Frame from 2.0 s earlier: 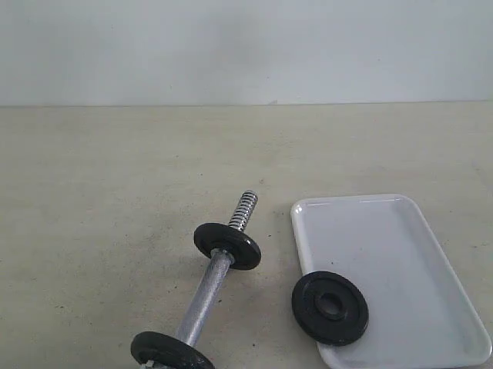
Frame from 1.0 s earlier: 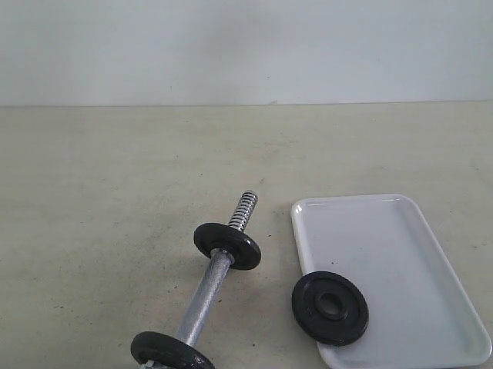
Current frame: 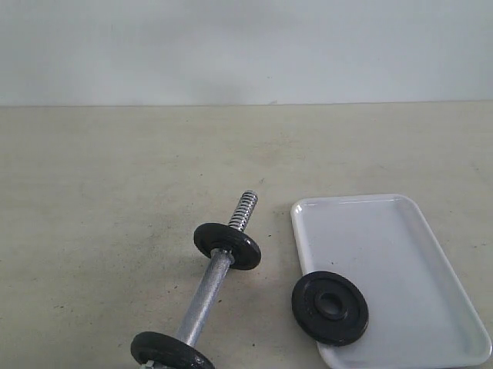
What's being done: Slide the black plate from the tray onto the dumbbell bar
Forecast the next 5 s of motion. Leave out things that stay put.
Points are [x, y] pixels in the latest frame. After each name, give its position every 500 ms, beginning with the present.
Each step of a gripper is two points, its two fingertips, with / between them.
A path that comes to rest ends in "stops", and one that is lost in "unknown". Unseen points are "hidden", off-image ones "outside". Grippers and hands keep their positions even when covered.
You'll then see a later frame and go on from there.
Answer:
robot's left gripper: outside [15, 211]/[18, 212] [83, 197]/[85, 198] [120, 276]/[122, 277] [202, 248]/[204, 249] [213, 271]/[216, 272] [213, 272]/[216, 273] [198, 270]/[228, 288] [194, 269]/[228, 281] [203, 295]/[235, 311] [199, 291]/[231, 306]
robot's right gripper: outside [457, 210]/[459, 209] [439, 184]/[442, 184] [401, 252]/[402, 252] [403, 282]/[403, 282] [416, 281]/[416, 281] stops

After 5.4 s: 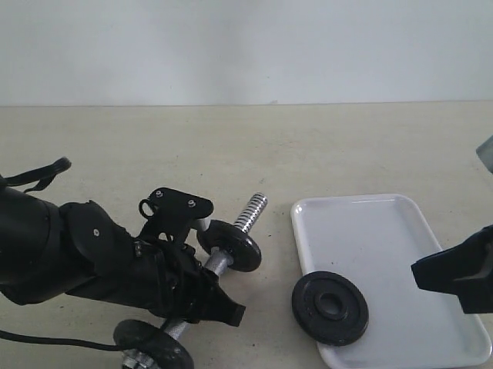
dumbbell bar with plates: [193, 296] [192, 293] [192, 291] [191, 291] [189, 287] [189, 287] [189, 288] [189, 289] [190, 289] [188, 288] [183, 287]
robot's left gripper: [205, 294]/[224, 303] [206, 291]/[222, 301] [205, 287]/[221, 297] [205, 285]/[220, 296] [203, 278]/[218, 289] [203, 278]/[218, 290] [203, 278]/[218, 290] [204, 281]/[218, 293] [204, 281]/[218, 294] [204, 281]/[218, 294] [189, 278]/[200, 293]
robot's right gripper: [416, 277]/[416, 277] [416, 276]/[416, 276] [412, 277]/[412, 277] [411, 291]/[411, 291] [387, 322]/[387, 322] [356, 329]/[362, 320] [302, 328]/[338, 276] [310, 313]/[342, 259] [309, 334]/[344, 274] [304, 328]/[340, 270] [310, 323]/[342, 263]

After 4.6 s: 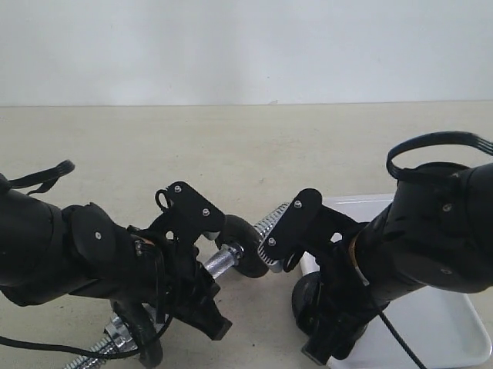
dumbbell bar with plates: [188, 288] [182, 287] [176, 286] stops
robot's left gripper: [205, 281]/[218, 294] [188, 276]/[199, 292] stops
robot's right gripper: [311, 330]/[345, 270] [310, 323]/[342, 263] [308, 324]/[354, 253] [303, 332]/[348, 261] [318, 314]/[337, 283] [318, 312]/[340, 284] [305, 305]/[329, 279] [296, 321]/[341, 273] [275, 318]/[331, 257] [278, 320]/[336, 261] [297, 328]/[348, 261]

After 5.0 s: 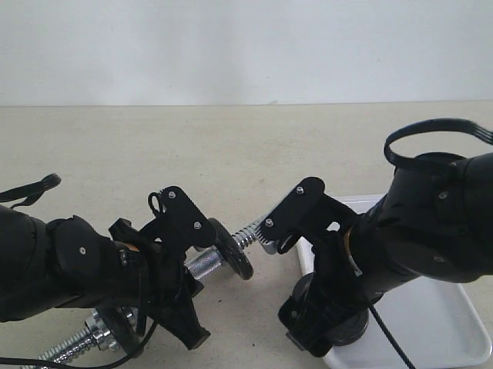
robot's right gripper: [297, 328]/[348, 261] [292, 332]/[332, 265] [301, 313]/[338, 264] [296, 319]/[350, 264] [294, 321]/[354, 273] [287, 313]/[349, 271] [290, 325]/[350, 283] [288, 321]/[348, 279] [289, 326]/[349, 284] [290, 333]/[348, 290] [289, 331]/[348, 290]

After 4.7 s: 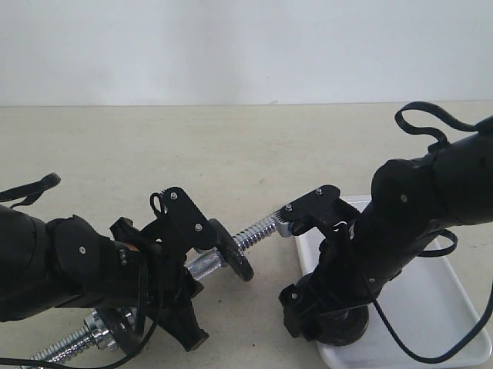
black weight plate: [330, 307] [330, 307] [330, 307] [329, 307] [329, 306] [329, 305] [343, 293] [357, 281] [354, 262] [350, 214] [345, 211]
dumbbell bar with plates: [173, 287] [173, 287] [173, 287] [173, 287] [173, 287] [166, 294] [166, 297] [165, 299] [165, 298] [162, 289] [159, 290]
robot's left gripper: [188, 279]/[199, 295] [188, 279]/[199, 296] [188, 279]/[199, 296] [189, 280]/[199, 296] [189, 279]/[199, 296] [186, 281]/[197, 298] [188, 286]/[198, 303] [188, 286]/[198, 303] [191, 277]/[201, 295] [190, 261]/[200, 280] [184, 271]/[193, 291]
robot's right gripper: [290, 333]/[348, 290] [290, 333]/[349, 291] [294, 338]/[352, 294] [297, 331]/[348, 295] [296, 330]/[347, 293] [296, 329]/[346, 291] [300, 324]/[347, 282] [331, 308]/[377, 265] [323, 289]/[364, 257] [329, 222]/[350, 203] [329, 233]/[339, 199]

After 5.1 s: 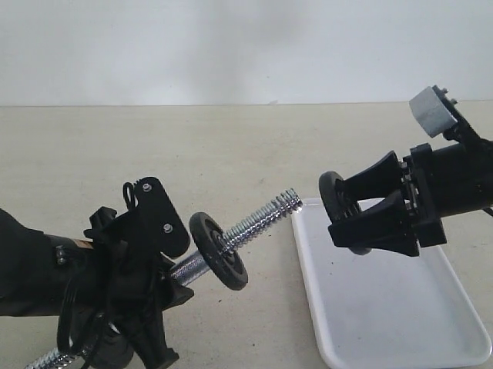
black weight plate: [344, 213] [340, 195] [339, 188] [340, 193] [353, 192] [353, 188] [336, 193] [323, 198] [314, 196] [303, 189] [303, 187]
dumbbell bar with plates: [159, 291] [159, 291] [159, 291] [159, 291] [159, 291] [159, 292] [159, 292] [159, 291] [157, 290] [157, 291] [155, 279]
robot's right gripper: [329, 233]/[338, 196] [324, 216]/[334, 175] [322, 207]/[334, 169] [324, 214]/[335, 173] [341, 216]/[352, 177] [341, 208]/[354, 171] [316, 225]/[321, 178] [310, 223]/[315, 176] [296, 226]/[302, 177] [291, 215]/[300, 169] [291, 208]/[297, 162]

